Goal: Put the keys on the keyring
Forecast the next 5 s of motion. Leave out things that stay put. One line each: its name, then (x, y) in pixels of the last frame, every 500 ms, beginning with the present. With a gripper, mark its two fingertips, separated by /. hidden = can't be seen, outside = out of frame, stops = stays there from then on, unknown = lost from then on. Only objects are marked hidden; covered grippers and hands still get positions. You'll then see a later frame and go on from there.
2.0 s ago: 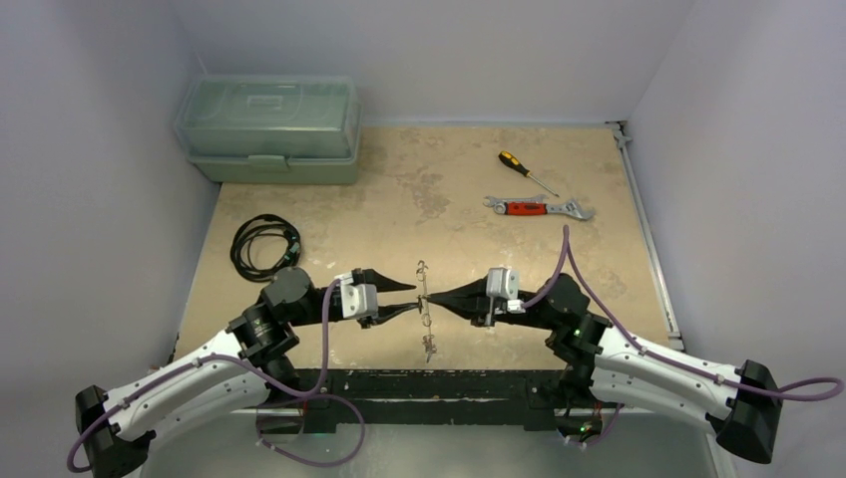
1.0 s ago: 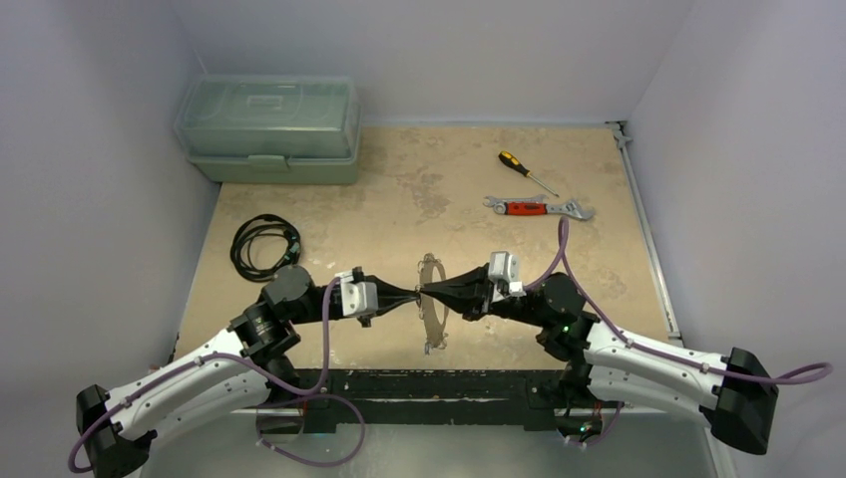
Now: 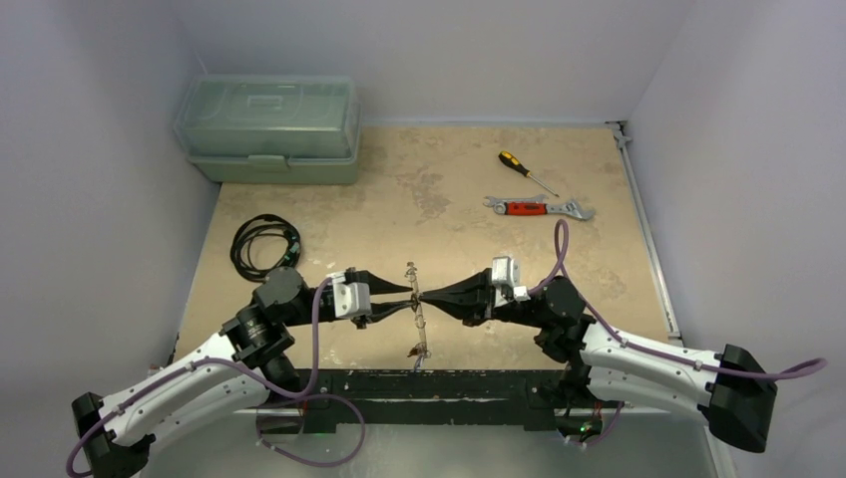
large metal keyring plate: (416, 308) (416, 308) (413, 303) (406, 293) (407, 289) (407, 289) (408, 291) (410, 293) (413, 296) (418, 300) (421, 301)
key with blue tag: (418, 362) (414, 362) (410, 354) (406, 339) (408, 345) (408, 348) (413, 352) stops
key with red tag: (415, 353) (419, 353) (416, 344) (408, 326) (405, 326) (405, 326) (408, 327) (413, 328) (419, 330) (419, 339) (422, 343)
robot's left gripper: (414, 290)/(416, 300) (416, 295)/(417, 300) (413, 291)/(413, 294) (405, 285)/(406, 287) (404, 290)/(404, 293) (406, 295)/(406, 297) (406, 296)/(407, 298) (406, 296)/(407, 298) (394, 266)/(402, 294) (402, 283)/(406, 300) (411, 289)/(412, 301)
robot's right gripper: (420, 294)/(420, 294) (418, 297)/(418, 296) (417, 300)/(419, 290) (415, 292)/(424, 262) (414, 297)/(417, 279) (410, 300)/(412, 287) (408, 297)/(409, 288) (408, 293)/(408, 293) (413, 292)/(413, 292) stops

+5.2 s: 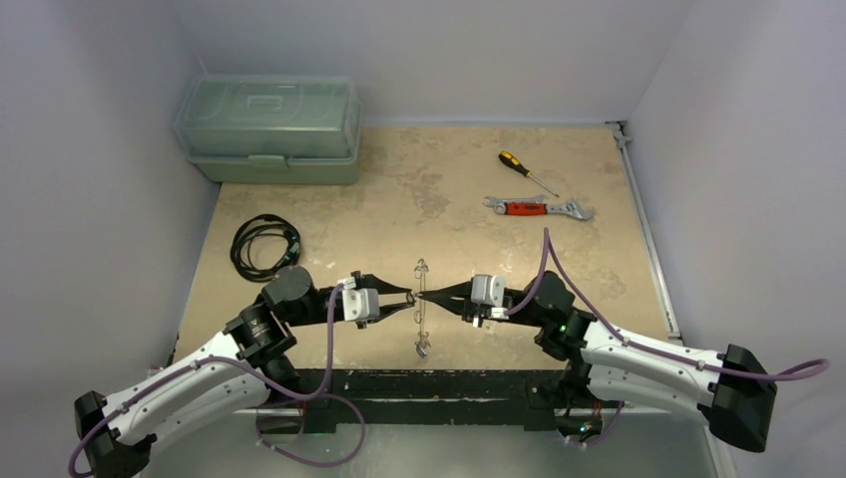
robot's right gripper: (419, 294)/(419, 293) (419, 294)/(419, 294) (417, 296)/(417, 295) (415, 293)/(415, 293) (419, 297)/(419, 297) (417, 300)/(417, 300) (415, 300)/(415, 300) (412, 300)/(413, 298) (413, 289)/(418, 260) (409, 304)/(409, 292) (408, 300)/(408, 292)

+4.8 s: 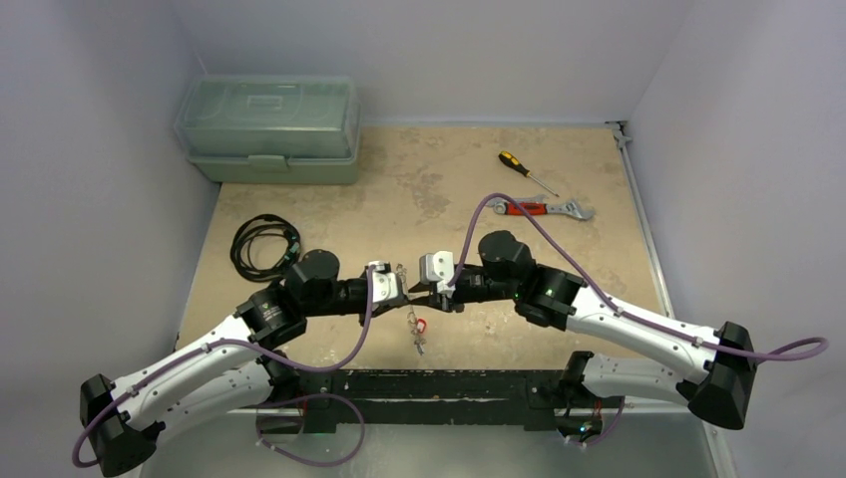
key with blue tag: (419, 347) (422, 350) (420, 351) (418, 355) (405, 352) (417, 361) (429, 349) (438, 360) (435, 357) (446, 345) (436, 343)
key with red tag: (419, 326) (423, 334) (422, 334) (420, 344) (413, 344) (430, 355) (429, 342) (433, 349) (429, 350) (441, 334) (441, 332)
robot's left gripper: (409, 298)/(409, 301) (409, 299)/(409, 301) (406, 284)/(410, 308) (391, 259)/(405, 309) (408, 284)/(411, 316) (402, 288)/(404, 305) (402, 288)/(405, 303) (403, 290)/(405, 302) (405, 295)/(406, 298) (409, 299)/(409, 302) (410, 289)/(411, 319)

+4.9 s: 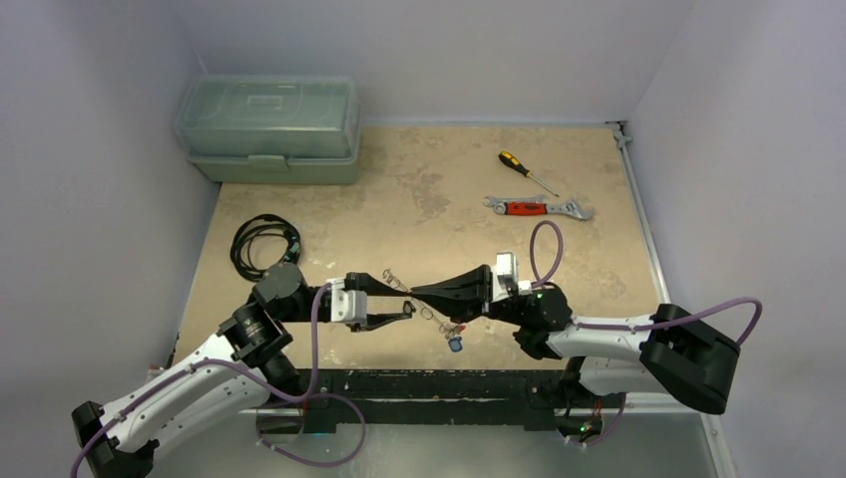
key with blue tag: (455, 343) (382, 342) (400, 346) (386, 337) (412, 341) (426, 337) (418, 344) (405, 357) (395, 357) (400, 356) (420, 364)
key with red tag: (456, 329) (401, 341) (398, 322) (389, 312) (428, 345) (422, 331) (404, 329) (412, 351) (406, 351) (411, 347) (425, 353)
key with black tag: (408, 308) (406, 304) (406, 298) (401, 296) (401, 288) (394, 299) (396, 305) (398, 306) (400, 307) (404, 309) (412, 314)
robot's left gripper: (412, 295)/(412, 313) (407, 290)/(409, 305) (411, 293)/(411, 296) (410, 286)/(410, 289) (402, 279)/(403, 281) (400, 291)/(401, 293) (405, 297)/(405, 299) (404, 299)/(404, 301) (403, 301)/(403, 304) (396, 264)/(402, 313) (400, 274)/(405, 320)
robot's right gripper: (411, 290)/(411, 290) (411, 289)/(411, 288) (410, 291)/(410, 290) (438, 292)/(444, 263) (413, 292)/(416, 267) (412, 299)/(412, 285) (405, 298)/(405, 289) (404, 298)/(404, 291) (403, 298)/(403, 297) (408, 301)/(408, 300) (421, 306)/(421, 306)

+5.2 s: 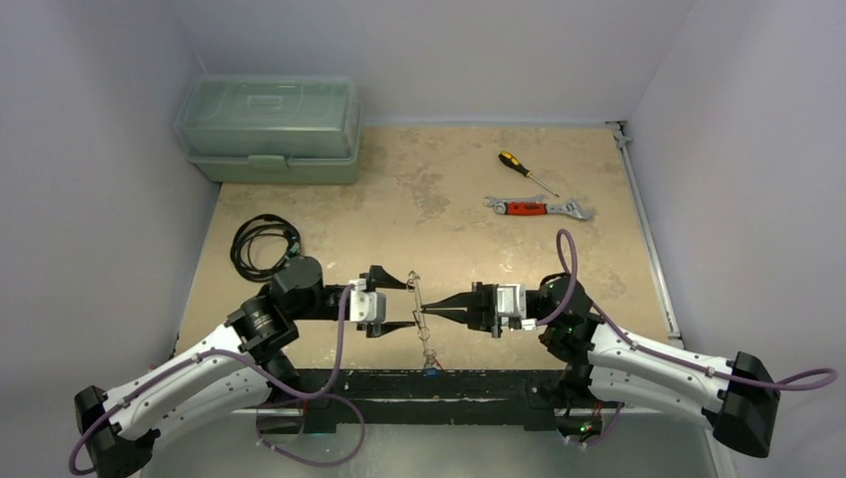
large metal keyring plate: (420, 316) (418, 312) (415, 309) (416, 308) (420, 306) (420, 311) (415, 304) (417, 301) (418, 297) (416, 290) (395, 264)
key with blue tag: (430, 371) (422, 365) (414, 362) (421, 361) (428, 355) (417, 356) (434, 336) (438, 348) (410, 345) (409, 338) (392, 311)
key with red tag: (432, 360) (431, 354) (419, 353) (423, 349) (429, 345) (423, 351) (417, 335) (432, 331) (414, 335) (420, 327) (394, 304)
key with black tag: (416, 317) (414, 317) (411, 315) (411, 313) (412, 310) (411, 308) (410, 303) (409, 300) (407, 296) (410, 288) (390, 261)
robot's left gripper: (415, 289)/(415, 322) (419, 297)/(416, 328) (416, 302)/(412, 338) (416, 296)/(415, 325) (417, 307)/(417, 310) (413, 307)/(413, 309) (413, 306)/(413, 309) (410, 287)/(412, 312) (392, 257)/(405, 299) (351, 228)/(382, 266) (319, 217)/(359, 246)
robot's right gripper: (422, 308)/(422, 308) (420, 307)/(420, 307) (419, 302)/(419, 302) (416, 304)/(416, 303) (416, 304)/(416, 304) (411, 298)/(411, 298) (411, 295)/(411, 294) (413, 295)/(414, 294) (415, 288)/(415, 287) (413, 280)/(414, 280) (392, 247)/(392, 247)

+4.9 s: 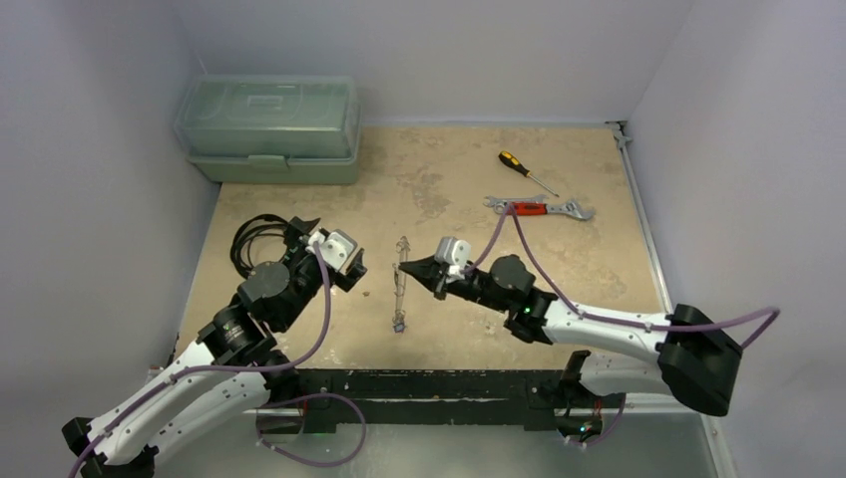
large metal keyring plate: (400, 277) (388, 242) (409, 265) (423, 264) (422, 272) stops
key with blue tag: (398, 326) (374, 279) (375, 287) (394, 298) (400, 302) stops
key with red tag: (399, 318) (380, 266) stops
key with black tag: (395, 273) (389, 240) (418, 258) (425, 268) (431, 282) stops
robot's left gripper: (322, 218)/(362, 248) (314, 217)/(356, 245) (315, 217)/(357, 245) (317, 217)/(358, 246) (317, 218)/(359, 244) (320, 217)/(363, 239) (272, 215)/(322, 213) stops
robot's right gripper: (400, 263)/(400, 263) (397, 225)/(397, 225) (433, 257)/(433, 257) (444, 267)/(444, 267) (446, 257)/(477, 254) (450, 222)/(489, 221) (465, 229)/(504, 228) (506, 230)/(546, 246) (465, 241)/(505, 237) (451, 242)/(490, 233) (448, 245)/(487, 234)

